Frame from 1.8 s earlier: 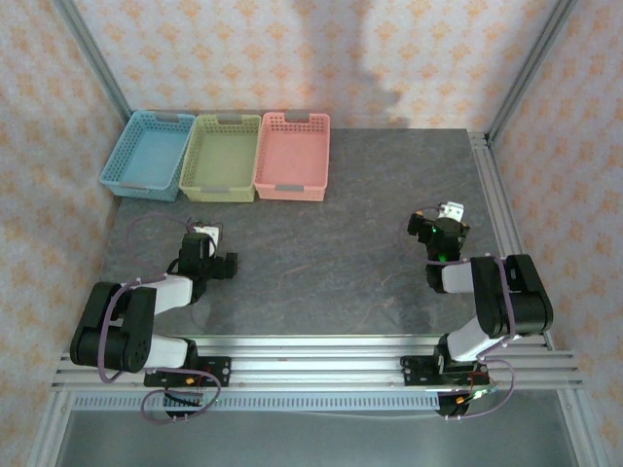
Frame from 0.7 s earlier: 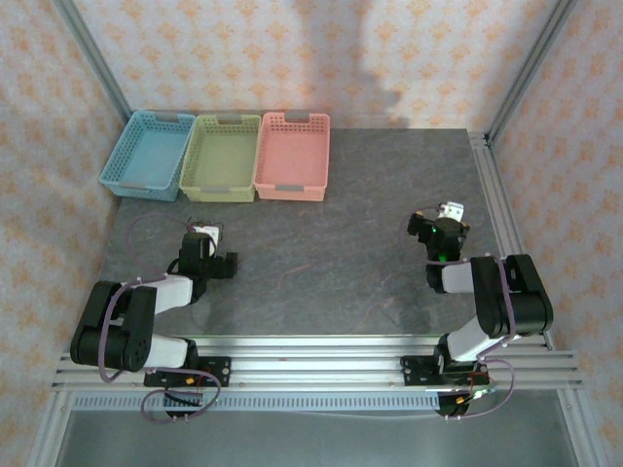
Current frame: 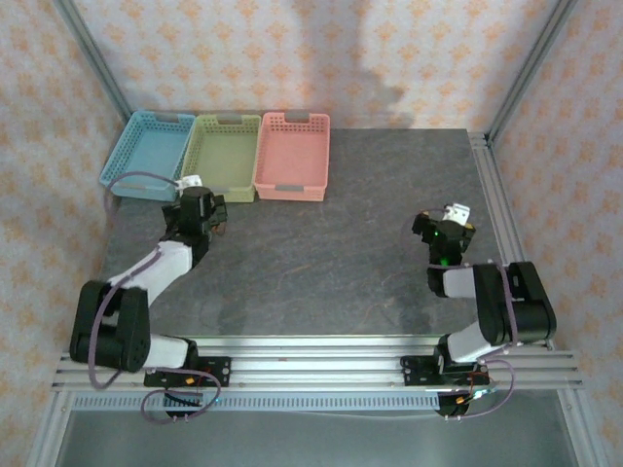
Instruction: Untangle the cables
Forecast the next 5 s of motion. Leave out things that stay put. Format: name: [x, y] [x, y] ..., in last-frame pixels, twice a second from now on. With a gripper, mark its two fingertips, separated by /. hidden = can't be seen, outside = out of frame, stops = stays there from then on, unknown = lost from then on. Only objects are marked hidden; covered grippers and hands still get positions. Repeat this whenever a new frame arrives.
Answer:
blue plastic basket: [148, 156] [148, 156] [148, 156] [161, 157] [174, 159] [208, 162] [231, 164] stops
green plastic basket: [222, 159] [222, 159] [222, 159] [234, 157] [246, 156] [279, 161] [303, 169] stops
pink plastic basket: [293, 157] [293, 157] [293, 157] [304, 155] [315, 154] [351, 162] [378, 175] stops
robot's left gripper: [176, 207]/[212, 200] [156, 196]/[190, 179] [154, 177]/[184, 158] [173, 163]/[200, 156] [192, 165]/[198, 164] [243, 168]/[244, 168] [268, 176]/[272, 177] [246, 166]/[274, 168] [173, 205]/[206, 193] [185, 234]/[214, 224] [197, 232]/[208, 227]
robot's right gripper: [428, 212]/[460, 223] [440, 206]/[474, 220] [427, 202]/[455, 216] [422, 206]/[447, 219] [420, 206]/[443, 218] [419, 205]/[441, 217] stops

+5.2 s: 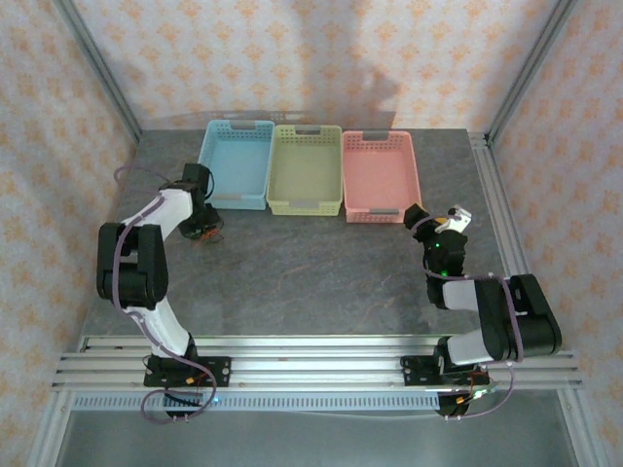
tangled orange, green and black cables: [205, 230] [253, 241] [305, 265] [315, 267] [315, 267] [315, 267] [315, 267] [315, 267] [315, 267] [312, 266] [309, 263]
robot's left gripper: [199, 230]/[206, 227] [252, 235]/[257, 234] [298, 257]/[315, 263] [281, 233]/[315, 243] [252, 226]/[284, 227] [249, 223]/[279, 223] [246, 215]/[277, 213] [276, 218]/[302, 220] stops
robot's right gripper: [416, 204]/[438, 216] [417, 204]/[437, 215] [416, 204]/[436, 215] [415, 204]/[435, 215] [404, 203]/[423, 211] [364, 204]/[383, 202] [339, 220]/[354, 213] [328, 235]/[340, 226] [314, 265]/[321, 252] [311, 266]/[315, 257] [307, 257]/[307, 257]

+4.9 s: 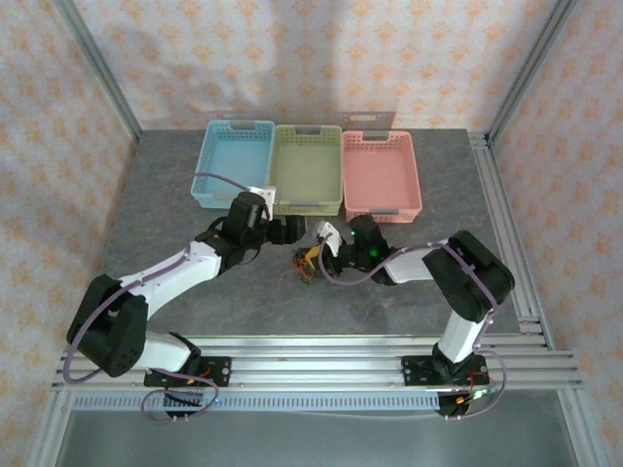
tangled orange, green and black cables: [309, 263] [309, 262] [310, 262] [308, 262] [308, 262] [307, 262] [313, 256] [319, 251] stops
robot's left gripper: [276, 220]/[302, 222] [276, 219]/[302, 221] [276, 222]/[302, 224] [270, 221]/[297, 223] [270, 221]/[297, 223] [269, 222]/[296, 223] [271, 221]/[297, 222] [284, 225]/[305, 227] [292, 229]/[311, 232] [302, 237]/[317, 241] [306, 241]/[312, 242]
robot's right gripper: [307, 258]/[308, 257] [317, 248]/[317, 248] [318, 240]/[324, 232] [306, 255]/[311, 247] [305, 261]/[310, 251] [304, 264]/[308, 257] [315, 254]/[315, 254] [326, 235]/[326, 235] stops

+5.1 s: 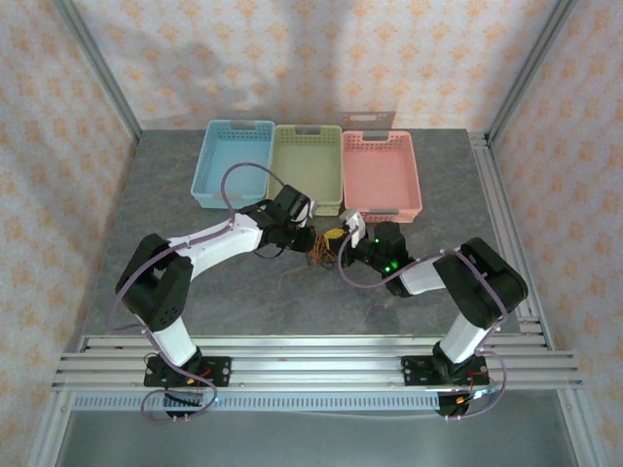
tangled orange, green and black cables: [321, 250] [318, 248] [307, 231] [294, 222] [280, 214] [275, 218] [294, 230] [344, 252] stops
robot's left gripper: [307, 241]/[311, 242] [303, 238]/[303, 238] [269, 221]/[269, 221] [238, 216]/[238, 216] [217, 215]/[217, 215] [200, 219]/[200, 219] [193, 221]/[193, 221] [181, 224]/[181, 224] [220, 219]/[220, 219] [251, 222]/[264, 221] [249, 224]/[272, 222]
robot's right gripper: [326, 235]/[326, 235] [329, 232]/[329, 232] [353, 219]/[353, 219] [385, 210]/[385, 210] [399, 210]/[399, 210] [413, 212]/[414, 212] [431, 216]/[432, 216] [445, 222]/[445, 222] [430, 216]/[430, 216] [408, 211]/[419, 216] [409, 190]/[421, 197]

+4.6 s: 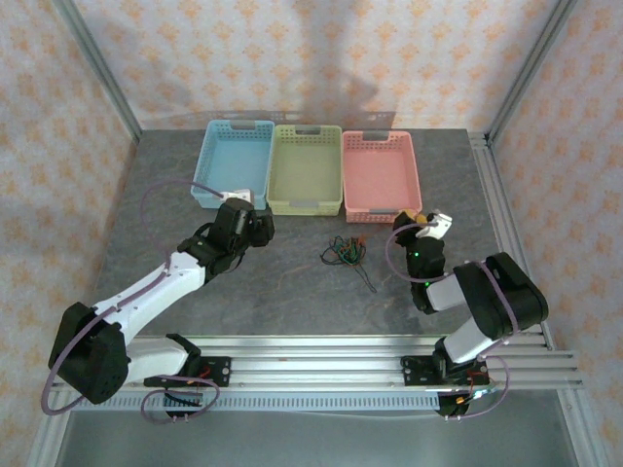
tangled orange, green and black cables: [348, 253] [348, 253] [348, 253] [348, 253] [344, 255] [339, 258] [321, 259] [293, 258] [266, 256] [261, 256] [261, 256]
robot's right gripper: [406, 210]/[419, 216] [408, 186]/[420, 192] [375, 227]/[389, 233] [361, 268]/[378, 270] [354, 275]/[365, 275] [333, 275]/[342, 274] [284, 242]/[284, 242] [276, 234]/[286, 234] [289, 233]/[301, 228] [288, 251]/[296, 242] [288, 248]/[293, 242]

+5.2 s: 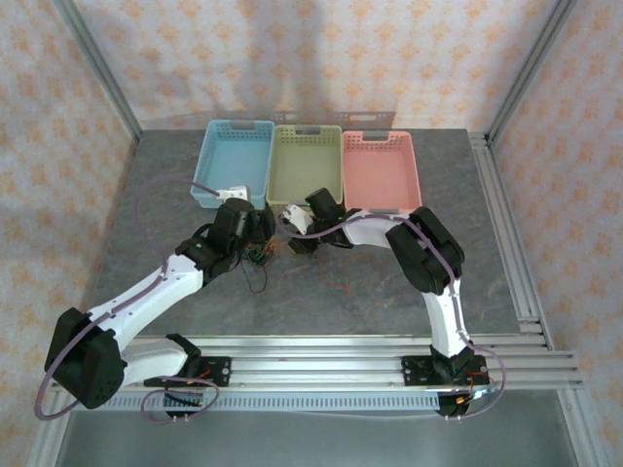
tangled orange, green and black cables: [261, 256] [272, 250] [283, 244] [291, 239] [294, 237] [294, 236] [294, 236] [301, 231] [319, 223] [332, 220] [339, 224]
robot's left gripper: [240, 217]/[267, 215] [240, 217]/[266, 215] [245, 219]/[270, 217] [263, 233]/[278, 232] [270, 237]/[284, 236] [275, 237]/[283, 237] [278, 238]/[280, 238] [271, 233]/[271, 233] [240, 222]/[240, 222] [206, 222]/[206, 222] [187, 224]/[187, 224]
robot's right gripper: [290, 246]/[292, 242] [296, 246]/[296, 246] [314, 237]/[314, 237] [317, 223]/[317, 223] [319, 222]/[319, 222] [318, 222]/[319, 222] [318, 222]/[319, 222] [330, 216]/[330, 216] [356, 203]/[356, 203] [363, 200]/[363, 200] [385, 202]/[385, 202]

